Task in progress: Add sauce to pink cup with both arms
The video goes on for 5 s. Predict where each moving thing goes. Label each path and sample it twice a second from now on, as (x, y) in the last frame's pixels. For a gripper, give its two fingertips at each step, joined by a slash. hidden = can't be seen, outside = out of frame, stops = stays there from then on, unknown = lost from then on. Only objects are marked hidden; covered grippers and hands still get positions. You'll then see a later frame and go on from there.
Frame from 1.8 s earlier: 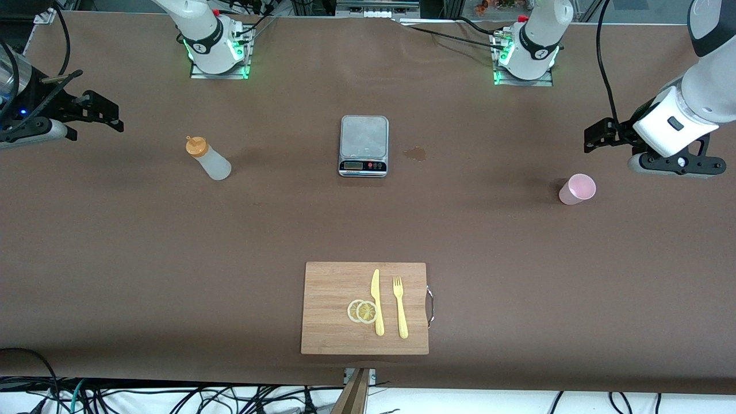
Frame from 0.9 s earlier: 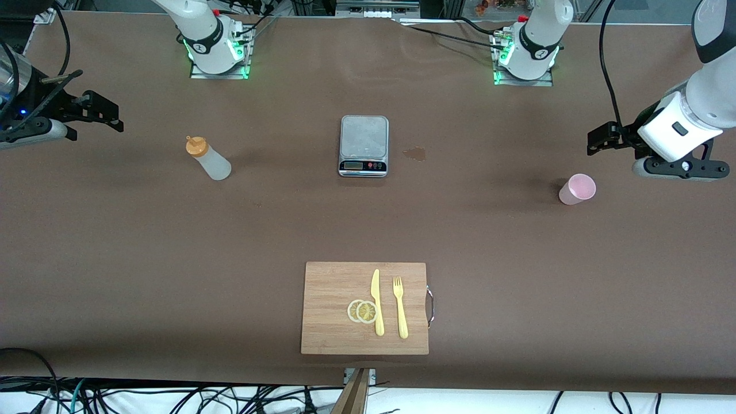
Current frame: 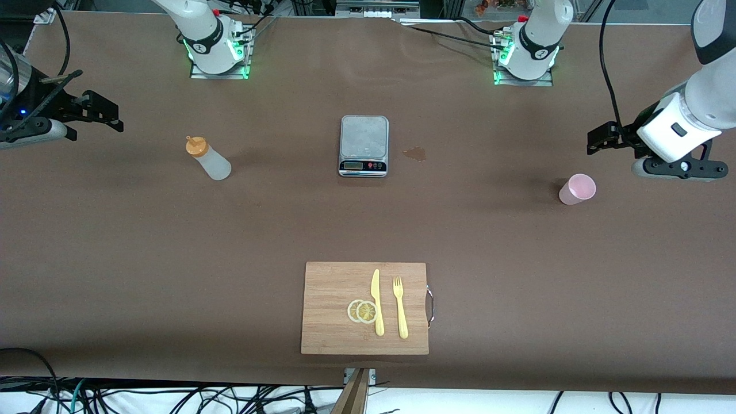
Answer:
pink cup: (577, 190) (577, 190) (577, 190) (577, 190) (577, 190) (577, 190) (577, 190) (578, 192) (538, 185) (453, 163) (385, 146)
robot's left gripper: (591, 150)/(634, 153) (597, 151)/(640, 152) (609, 154)/(651, 156) (603, 169)/(641, 173) (587, 178)/(621, 183) (582, 185)/(612, 190) (588, 188)/(595, 189) (594, 192)/(595, 192) (564, 186)/(565, 186) (463, 159)/(464, 159) (387, 134)/(388, 134)

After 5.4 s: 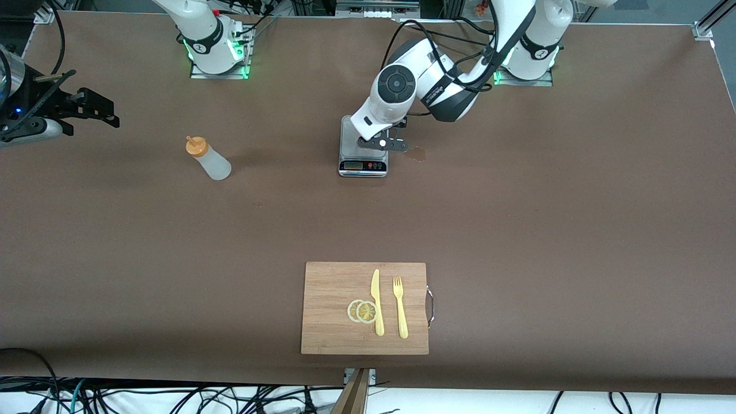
robot's left gripper: (379, 125)/(380, 125) (369, 127)/(386, 129) (375, 126)/(408, 128) (441, 132)/(478, 127) (538, 147)/(579, 147) (602, 156)/(647, 155) (606, 155)/(651, 154) (598, 156)/(643, 156) stops
robot's right gripper: (74, 131)/(116, 124) (77, 133)/(119, 126) (85, 135)/(126, 126) (111, 139)/(145, 114) (121, 154)/(138, 119) (142, 162)/(143, 126) (166, 172)/(158, 140) (184, 175)/(177, 147) (198, 178)/(193, 151) (208, 180)/(204, 153) (218, 180)/(214, 153)

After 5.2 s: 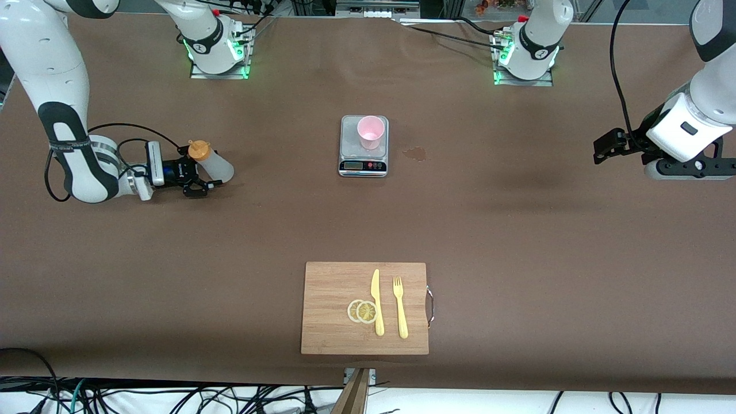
sauce bottle with orange cap: (212, 162) (214, 162) (217, 165) (224, 168) (243, 168) (268, 168) hidden hidden hidden hidden (319, 123)
robot's right gripper: (221, 180)/(217, 153) (227, 177)/(222, 150) (232, 167)/(230, 157) (240, 169)/(238, 162) (261, 171)/(259, 163) (285, 175)/(283, 166) (296, 167)/(296, 159) (306, 158)/(307, 149) (315, 145)/(317, 137) (311, 138)/(313, 130) (314, 133)/(317, 125)

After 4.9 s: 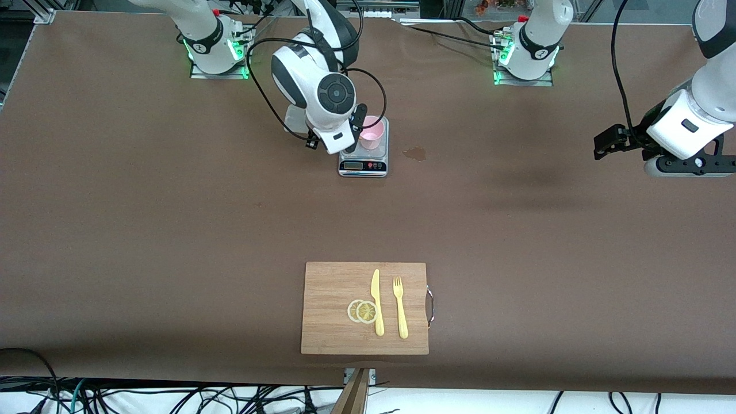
sauce bottle with orange cap: (317, 125) (321, 122) (324, 121) (323, 122) (316, 133) (293, 148) (256, 160) (229, 165) (209, 168) stops
robot's right gripper: (313, 134)/(316, 126) (314, 131)/(317, 123) (315, 131)/(317, 123) (316, 132)/(319, 124) (311, 136)/(315, 127) (298, 148)/(300, 139) (266, 164)/(264, 154) (241, 170)/(237, 162) (225, 165)/(221, 159) (221, 162)/(217, 155) (223, 170)/(209, 149)

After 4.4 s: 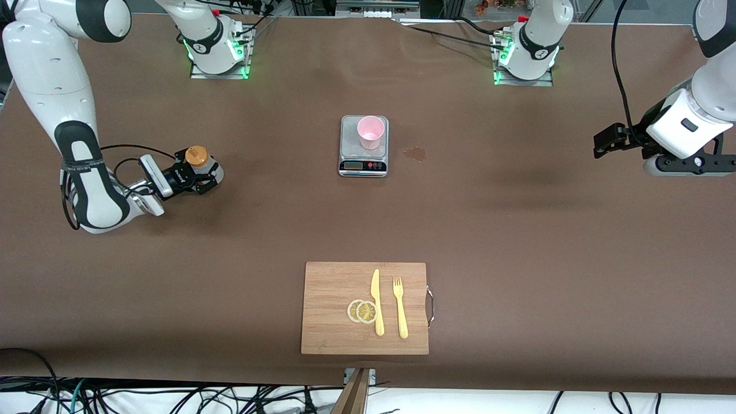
robot's right gripper: (221, 162)/(217, 155) (223, 169)/(211, 150) (205, 176)/(190, 152) (175, 190)/(158, 166) (139, 188)/(126, 158) (105, 169)/(105, 132) (98, 155)/(120, 119) (104, 149)/(146, 127) (75, 149)/(120, 137) (72, 128)/(118, 123) (70, 127)/(117, 122)

